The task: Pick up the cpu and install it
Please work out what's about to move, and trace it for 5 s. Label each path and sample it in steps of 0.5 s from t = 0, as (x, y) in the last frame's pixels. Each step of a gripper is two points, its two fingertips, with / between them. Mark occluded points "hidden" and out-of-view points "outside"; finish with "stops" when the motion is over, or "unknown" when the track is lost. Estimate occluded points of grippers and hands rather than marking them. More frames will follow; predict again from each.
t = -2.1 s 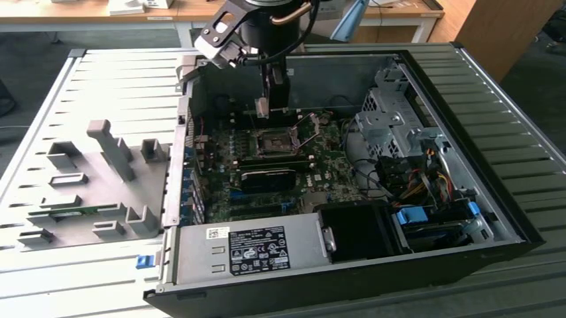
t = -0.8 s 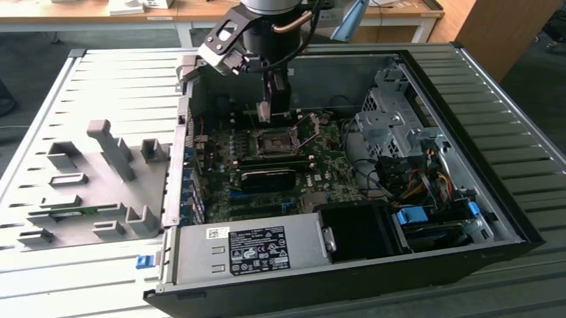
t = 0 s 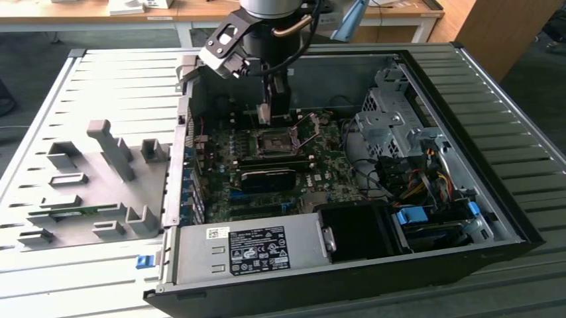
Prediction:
silver square CPU: (272, 113) (272, 115) (272, 116) (272, 117) (272, 119) (272, 120) (272, 121) (274, 122) (276, 123) (278, 125) (280, 127)
gripper: (279, 130)/(274, 111) (279, 132)/(274, 113) (279, 133)/(274, 114) (279, 135)/(274, 116) (279, 136)/(274, 117) (279, 136)/(274, 118) (279, 139)/(275, 120) (282, 139)/(278, 121) (284, 140)/(280, 122) stops

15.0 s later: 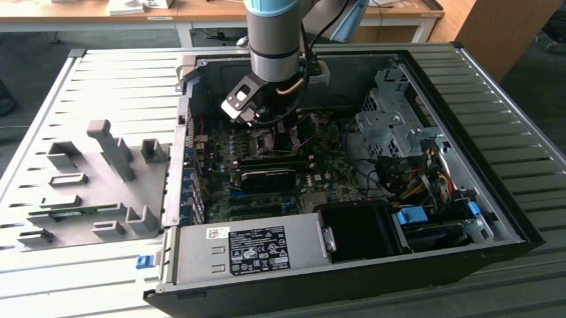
gripper: (282, 156)/(278, 139) (282, 156)/(278, 138) (282, 156)/(278, 138) (282, 156)/(278, 137) (282, 156)/(278, 137) (282, 154)/(278, 135) (282, 153)/(278, 135) (281, 150)/(278, 137) (281, 148)/(278, 137) (280, 143)/(279, 140) (279, 141)/(279, 140)

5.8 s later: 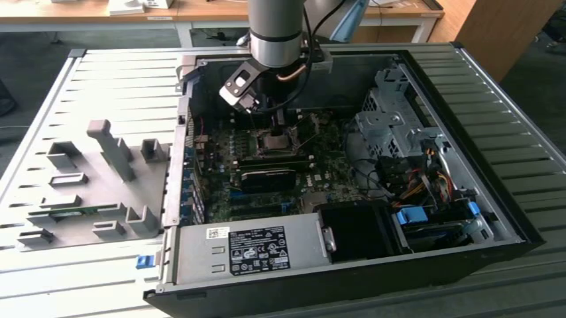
gripper: (279, 139)/(279, 139) (279, 138)/(279, 138) (279, 136)/(279, 136) (279, 134)/(279, 134) (279, 130)/(279, 130) (279, 123)/(279, 123) (279, 118)/(279, 118) (279, 121)/(279, 121) (282, 121)/(282, 121) (292, 120)/(292, 120) (295, 122)/(295, 122)

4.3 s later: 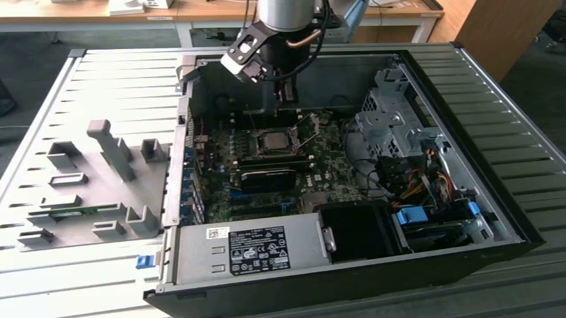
gripper: (288, 121)/(288, 120) (294, 121)/(294, 121) (296, 123)/(296, 123) (305, 123)/(304, 123) (311, 123)/(311, 123) (313, 124)/(313, 124) (318, 124)/(317, 124) (321, 124)/(321, 124) (325, 124)/(325, 124) (328, 123)/(328, 123) (330, 123)/(330, 122)

